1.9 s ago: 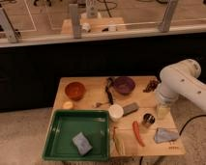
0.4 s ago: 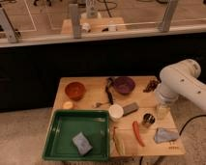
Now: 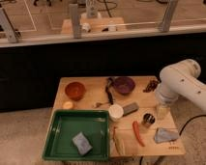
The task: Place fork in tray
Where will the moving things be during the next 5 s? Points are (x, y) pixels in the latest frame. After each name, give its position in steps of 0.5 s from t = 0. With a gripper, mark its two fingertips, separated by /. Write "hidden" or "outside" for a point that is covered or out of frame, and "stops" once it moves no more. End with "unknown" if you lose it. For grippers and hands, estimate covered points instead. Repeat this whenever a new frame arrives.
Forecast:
robot's right gripper: (158, 118)/(152, 95) (158, 118)/(152, 95) (143, 105)/(135, 83) (121, 92)/(111, 74) (119, 91)/(109, 73) (117, 97)/(107, 79) (112, 102)/(102, 86) (111, 104)/(100, 89) (109, 106)/(98, 91) (108, 109)/(98, 95) (108, 110)/(98, 96)

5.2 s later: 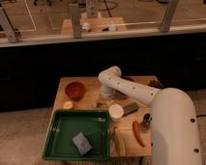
metal fork: (103, 104) (103, 104) (103, 104) (104, 105) (104, 105) (103, 103) (102, 98) (103, 93) (106, 89) (101, 100) (99, 104)
robot's right gripper: (108, 111)/(98, 97) (107, 110)/(100, 101) (107, 110)/(101, 101) (105, 109)/(102, 103) (104, 106)/(103, 104) (104, 105)/(103, 103) (103, 98)/(101, 96) (104, 94)/(103, 92) (107, 92)/(105, 89) (104, 100)/(103, 98) (99, 106)/(98, 103)

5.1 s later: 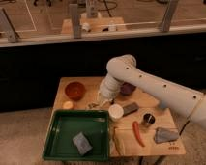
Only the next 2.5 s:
metal fork: (98, 104) (90, 109) (85, 117) (85, 121) (85, 125) (86, 130)
robot's right gripper: (99, 106)/(98, 103) (94, 110)/(92, 107) (88, 117)/(86, 115) (88, 123)/(85, 117) (91, 132)/(81, 115) (89, 133)/(80, 114)

